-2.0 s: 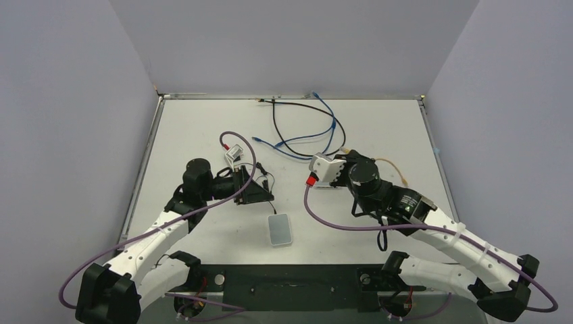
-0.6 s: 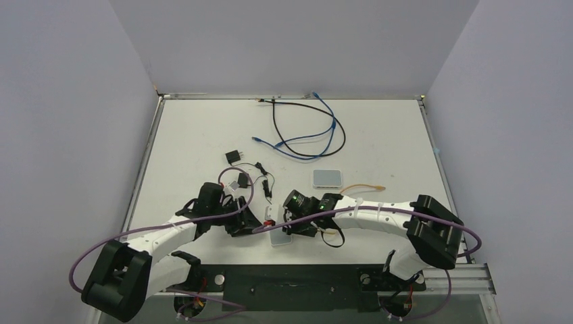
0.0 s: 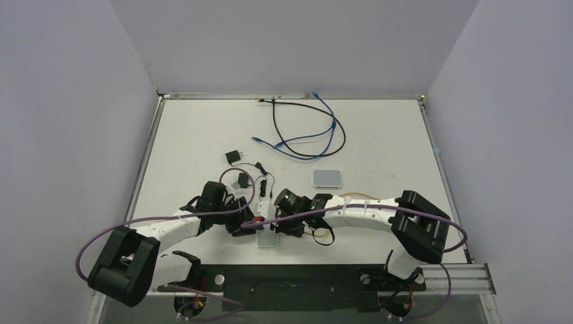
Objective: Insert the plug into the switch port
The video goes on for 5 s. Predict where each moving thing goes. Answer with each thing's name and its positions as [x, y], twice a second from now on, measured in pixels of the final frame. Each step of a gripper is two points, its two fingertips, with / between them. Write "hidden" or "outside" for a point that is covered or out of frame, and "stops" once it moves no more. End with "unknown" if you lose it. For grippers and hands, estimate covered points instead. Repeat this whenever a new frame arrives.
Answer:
robot's left gripper: [255, 230]/[262, 226] [252, 229]/[258, 225] [251, 227]/[256, 225] [251, 226]/[256, 224] [252, 226]/[256, 224] [252, 226]/[256, 224] [252, 226]/[256, 224] [251, 222]/[255, 221] [253, 220]/[256, 218] [245, 224]/[255, 220] [236, 211]/[250, 207]
robot's right gripper: [287, 234]/[287, 230] [282, 237]/[283, 233] [280, 237]/[281, 234] [280, 235]/[281, 232] [280, 235]/[281, 231] [279, 236]/[280, 232] [278, 236]/[279, 232] [274, 234]/[275, 231] [274, 233]/[275, 230] [274, 234]/[276, 229] [278, 231]/[288, 208]

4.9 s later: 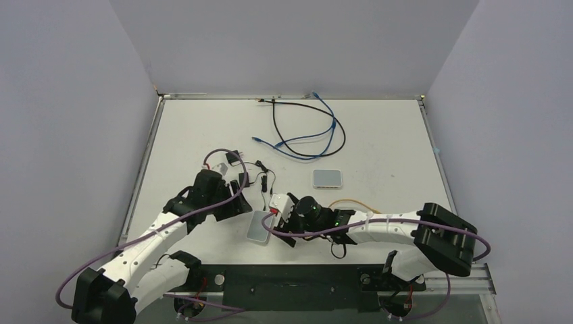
black ethernet cable: [307, 126] [307, 126] [307, 126] [307, 126] [307, 126] [307, 126] [307, 126] [307, 126] [307, 123] [309, 105] [313, 89]
blue ethernet cable: [302, 149] [302, 149] [302, 149] [299, 150] [290, 152] [289, 152] [290, 152] [290, 152] [293, 152] [311, 152] [335, 153]
robot's left gripper: [237, 212]/[250, 208] [234, 206]/[250, 202] [233, 201]/[249, 198] stops
robot's right gripper: [277, 234]/[286, 212] [295, 171]/[321, 155] [294, 145]/[320, 133] [286, 140]/[301, 131] [276, 134]/[288, 128] [272, 135]/[283, 132] [278, 135]/[283, 134] [275, 140]/[279, 139] [276, 140]/[278, 140] [281, 104]/[283, 104] [298, 77]/[301, 76]

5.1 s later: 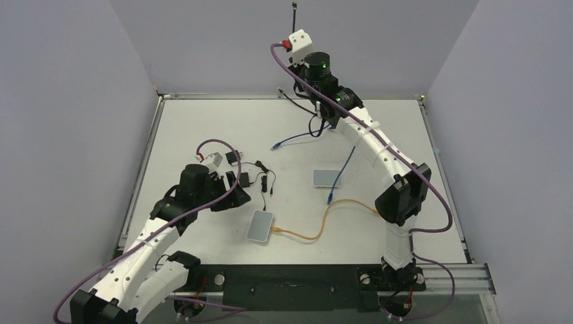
black ethernet cable: [314, 86] [330, 80] [347, 82] [361, 97] [375, 113] [370, 135] [361, 160] [351, 184] [350, 198] [353, 207] [353, 210]
blue ethernet cable: [346, 154] [345, 144] [349, 143] [363, 152] [376, 161] [382, 162] [386, 161] [389, 160] [386, 161] [381, 164] [381, 165]
robot's left gripper: [233, 200]/[249, 197] [234, 200]/[249, 197] [234, 200]/[250, 197] [236, 200]/[251, 197] [238, 200]/[252, 198] [240, 201]/[254, 199] [243, 194]/[256, 194] [250, 188]/[258, 196] [248, 189]/[251, 208] [244, 200]/[242, 224] [241, 205]/[237, 231]
robot's right gripper: [299, 71]/[302, 70] [310, 18]/[313, 16] outside outside outside [307, 126]/[309, 124] [301, 178]/[303, 175] [306, 204]/[307, 202] [316, 224]/[315, 221] [327, 245]/[326, 242] [330, 256]/[329, 253]

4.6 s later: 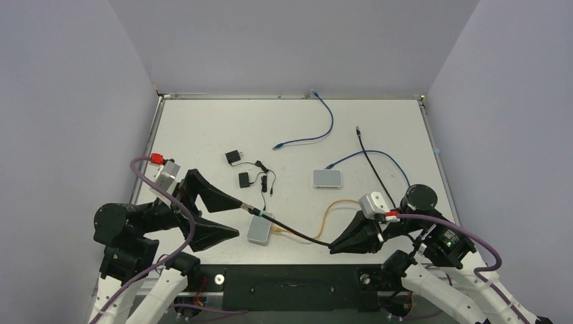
robot's left gripper: [242, 202]/[239, 228] [241, 206]/[237, 231] [241, 210]/[237, 231] [241, 218]/[239, 227] [241, 220]/[241, 222] [254, 197]/[254, 198] [261, 196]/[261, 196] stops
robot's right gripper: [329, 250]/[328, 247] [330, 256]/[329, 253] [330, 255]/[328, 251] [328, 253]/[327, 249] [328, 253]/[326, 248] [323, 238]/[320, 217] [293, 212]/[294, 192] [276, 200]/[277, 188] [270, 203]/[271, 193] [269, 204]/[270, 197] [269, 202]/[269, 198]

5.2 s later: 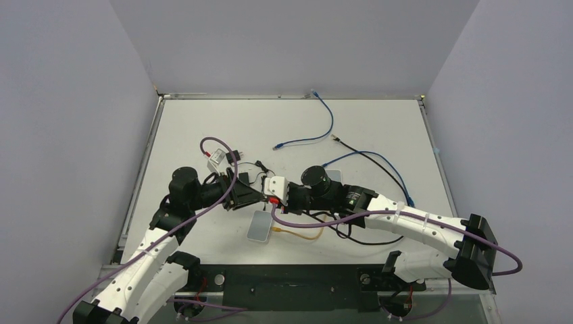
robot's left gripper: [260, 198]/[264, 195] [251, 201]/[259, 197] [247, 215]/[256, 210] [247, 221]/[256, 216] stops
robot's right gripper: [271, 203]/[272, 199] [284, 208]/[285, 204] [291, 219]/[291, 216] [287, 223]/[288, 219] [283, 225]/[284, 222] stops

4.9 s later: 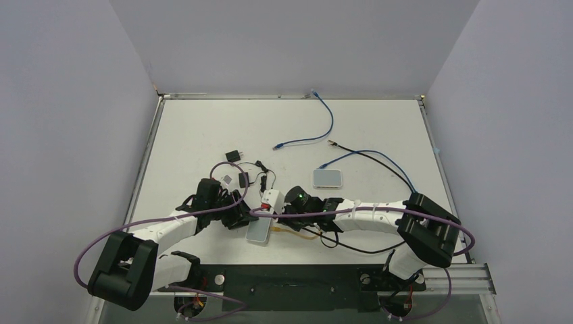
grey network switch: [259, 227] [259, 227] [259, 228] [260, 228] [262, 228] [264, 225] [265, 221] [266, 218] [265, 214] stops
robot's left gripper: [250, 221]/[257, 216] [250, 221]/[257, 217] [250, 221]/[257, 217] [252, 220]/[258, 216] [255, 219]/[259, 216] [257, 216]/[261, 215] [259, 213]/[263, 211] [259, 210]/[262, 208] [259, 207]/[263, 205] stops
robot's right gripper: [283, 223]/[284, 219] [281, 224]/[282, 221] [280, 225]/[281, 222] [280, 226]/[281, 222] [281, 227]/[282, 223] [283, 225]/[284, 221] [284, 221]/[285, 218] [283, 216]/[284, 213] [282, 213]/[283, 210] stops

